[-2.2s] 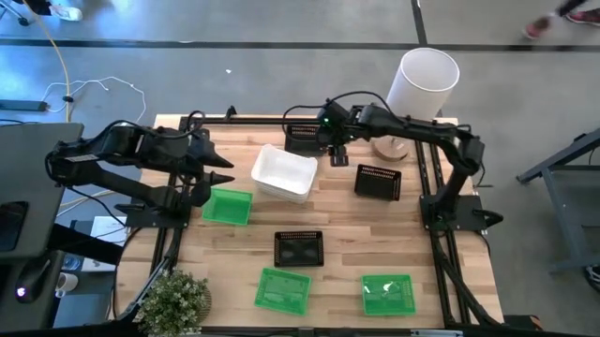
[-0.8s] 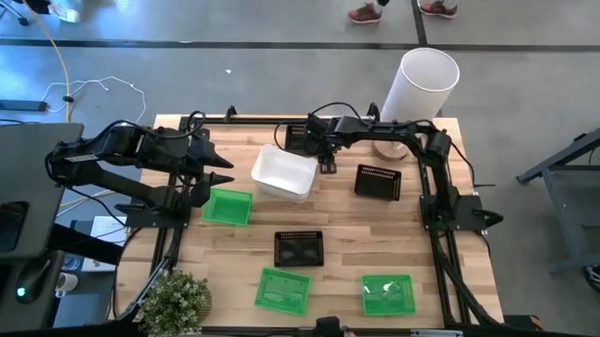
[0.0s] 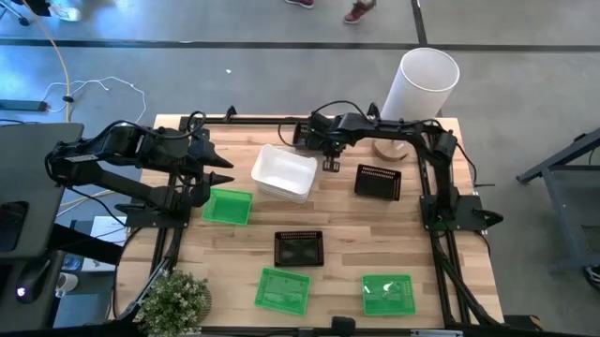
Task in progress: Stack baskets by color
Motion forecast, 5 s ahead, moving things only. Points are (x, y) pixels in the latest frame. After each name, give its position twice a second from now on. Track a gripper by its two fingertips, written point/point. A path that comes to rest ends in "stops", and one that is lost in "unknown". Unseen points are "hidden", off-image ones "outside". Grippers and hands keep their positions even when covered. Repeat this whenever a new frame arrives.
black plastic basket: (314, 136) (325, 127) (336, 138) (349, 155) (366, 168) (375, 174) (378, 176) (378, 180) stops
robot's left gripper: (234, 167)/(234, 178) (231, 168)/(232, 179) (231, 168)/(232, 179) (231, 168)/(232, 179) (231, 168)/(232, 179) (231, 168)/(232, 179) (231, 168)/(232, 179) (231, 168)/(232, 179) (231, 168)/(232, 179) (243, 173)/(244, 183) (264, 194)/(264, 205)
robot's right gripper: (328, 152)/(328, 152) (340, 146)/(340, 146) (353, 158)/(353, 158) (362, 175)/(362, 175) (382, 188)/(382, 188) (391, 193)/(391, 193) (392, 195)/(392, 195) (393, 197)/(393, 197) (391, 199)/(393, 194) (384, 195)/(387, 188) (375, 194)/(378, 188)

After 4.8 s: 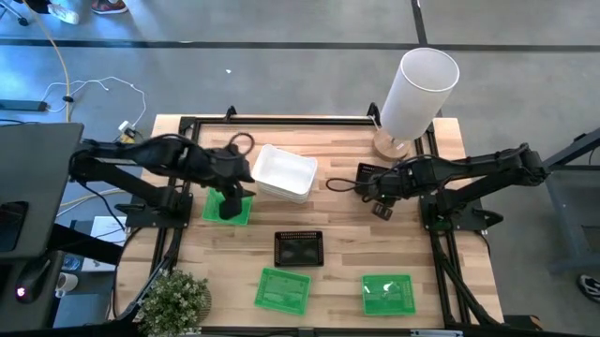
black plastic basket: (299, 249) (299, 249) (299, 249) (299, 249) (299, 249) (300, 249) (302, 247) (310, 238) (318, 228) (323, 221) (324, 216)
robot's left gripper: (255, 183)/(256, 194) (275, 208)/(274, 220) (284, 227)/(283, 238) (286, 229)/(285, 240) (288, 229)/(288, 239) (287, 228)/(286, 238) (286, 237)/(286, 238) (290, 232)/(290, 232) (304, 214)/(304, 214) (307, 202)/(307, 202) (307, 201)/(307, 201)
robot's right gripper: (377, 194)/(380, 188) (369, 194)/(372, 188) (366, 194)/(370, 188) (366, 194)/(369, 188) (366, 195)/(369, 189) (365, 196)/(368, 190) (363, 196)/(366, 191) (357, 201)/(361, 195) (349, 198)/(354, 193) (345, 205)/(350, 196) (339, 208)/(345, 200)

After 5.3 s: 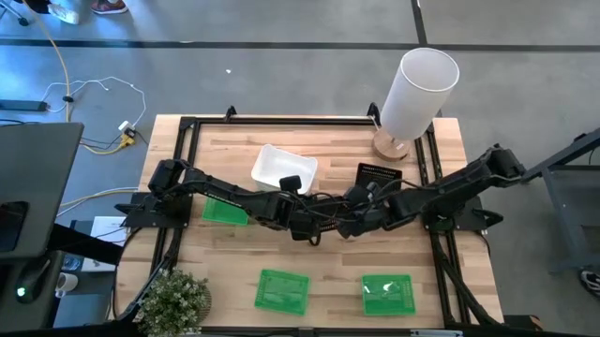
black plastic basket: (325, 213) (326, 213) (329, 211) (333, 208) (341, 199) (362, 183) (379, 174) (389, 172) (389, 174) (385, 174) (383, 177)
robot's left gripper: (307, 201)/(307, 201) (308, 200)/(308, 201) (309, 198)/(310, 207) (311, 200)/(311, 209) (303, 198)/(303, 207) (289, 201)/(289, 209) (278, 201)/(278, 210) stops
robot's right gripper: (339, 207)/(344, 202) (343, 202)/(343, 202) (348, 198)/(348, 198) (353, 193)/(353, 193) (361, 185)/(361, 185) (382, 168)/(382, 168) (405, 162)/(405, 162) (415, 158)/(415, 158) (410, 167)/(410, 167) (406, 174)/(406, 174) (403, 179)/(403, 179)

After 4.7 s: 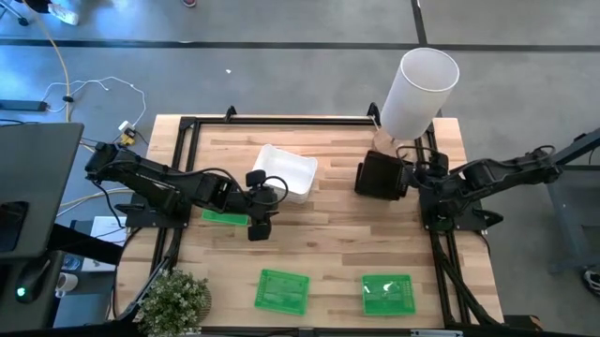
black plastic basket: (384, 174) (382, 178) (381, 180) (379, 180) (377, 183) (374, 186) stops
robot's right gripper: (404, 175)/(404, 175) (403, 179)/(403, 179) (402, 179)/(402, 179) (399, 179)/(399, 179) (396, 183)/(396, 183) (392, 183)/(397, 184) (398, 182)/(405, 181) (399, 179)/(406, 178) (398, 181)/(405, 180) (397, 177)/(404, 176) (395, 182)/(402, 180)

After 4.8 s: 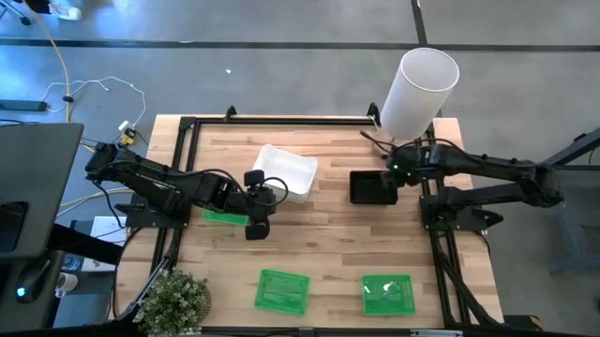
green plastic basket: (227, 206) (227, 206) (227, 206) (227, 206) (227, 206) (227, 206) (227, 206) (226, 207) (226, 212) (234, 225) (253, 234)
robot's left gripper: (274, 202)/(275, 211) (274, 202)/(275, 211) (267, 202)/(268, 211) (247, 210)/(246, 219) (237, 218)/(236, 226) (231, 217)/(230, 226) (234, 217)/(234, 226) (235, 221)/(235, 225) (238, 226)/(238, 226) (245, 240)/(245, 240) (261, 249)/(261, 249)
robot's right gripper: (396, 180)/(403, 178) (395, 183)/(402, 181) (383, 178)/(389, 176) (367, 186)/(372, 182) (365, 188)/(370, 184) (364, 188)/(369, 184) (364, 188)/(369, 184) (364, 188)/(369, 184) (364, 188)/(369, 184) (361, 187)/(365, 183) (361, 184)/(366, 180)

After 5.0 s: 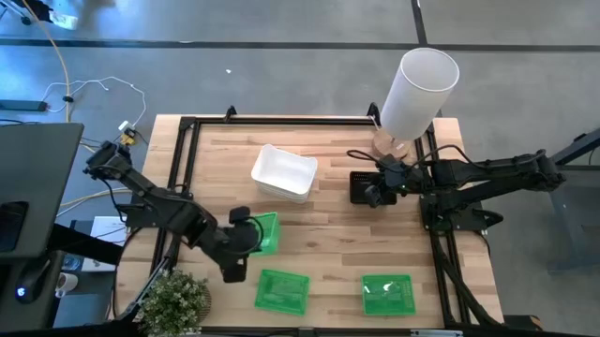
green plastic basket: (253, 234) (266, 244) (274, 257) (277, 280) (273, 287) (276, 288) (279, 283) stops
robot's left gripper: (261, 249)/(261, 249) (268, 261)/(268, 261) (279, 276)/(279, 276) (281, 297)/(281, 297) (279, 308)/(279, 308) (282, 307)/(282, 307) (285, 302)/(285, 302) (294, 300)/(293, 306) (291, 299)/(290, 306) (283, 279)/(282, 286) (280, 269)/(280, 276)
robot's right gripper: (361, 184)/(366, 180) (361, 184)/(366, 180) (363, 185)/(368, 181) (364, 185)/(369, 181) (364, 185)/(369, 181) (365, 185)/(369, 181) (364, 190)/(369, 186) (366, 208)/(369, 203) (377, 238)/(378, 231) (387, 267)/(387, 259) (394, 281)/(393, 273)

